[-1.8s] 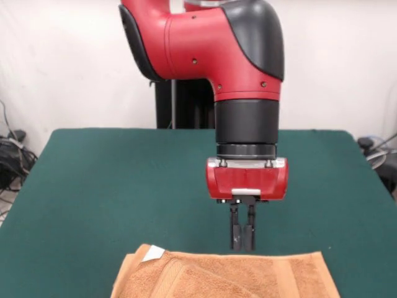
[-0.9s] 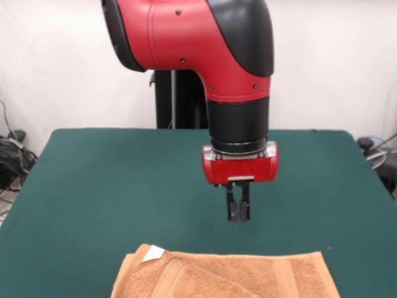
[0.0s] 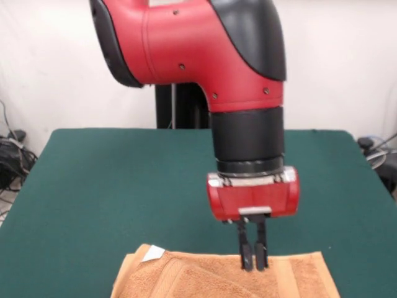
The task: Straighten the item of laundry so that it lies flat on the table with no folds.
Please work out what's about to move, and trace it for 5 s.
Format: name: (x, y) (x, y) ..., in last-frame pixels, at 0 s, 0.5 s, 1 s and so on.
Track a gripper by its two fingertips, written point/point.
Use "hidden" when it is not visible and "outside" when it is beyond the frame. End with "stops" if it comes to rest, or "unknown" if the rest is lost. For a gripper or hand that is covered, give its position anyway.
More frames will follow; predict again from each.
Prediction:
gripper: (259, 267)/(259, 267) outside outside outside outside outside outside outside (284, 273)/(284, 273) (275, 269)/(275, 269) (261, 281)/(261, 281)

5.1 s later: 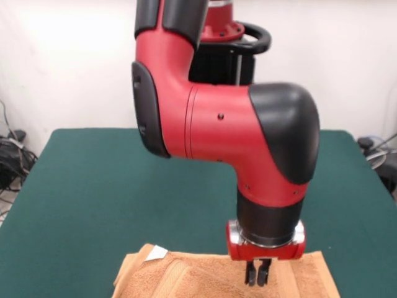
gripper: (260, 282)/(260, 282) (258, 294)/(258, 294) (258, 295)/(258, 295) (258, 294)/(258, 294) (258, 288)/(258, 288) (250, 251)/(250, 251) (250, 232)/(250, 232) (248, 222)/(248, 222) (244, 262)/(244, 262) (242, 269)/(242, 269) (247, 257)/(247, 257)

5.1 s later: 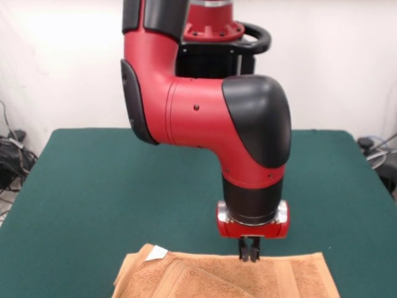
orange towel: (226, 282) (226, 282) (227, 283) (227, 283) (227, 281) (227, 281) (229, 278) (235, 268) (236, 259) (235, 256) (234, 253)
gripper: (252, 258)/(252, 258) (263, 273)/(263, 273) (265, 276)/(265, 276) (265, 273)/(265, 273) (265, 270)/(265, 270) (265, 270)/(265, 270) (265, 265)/(265, 265) (269, 239)/(269, 239) (271, 219)/(271, 219) (272, 215)/(272, 215) (268, 203)/(268, 203)

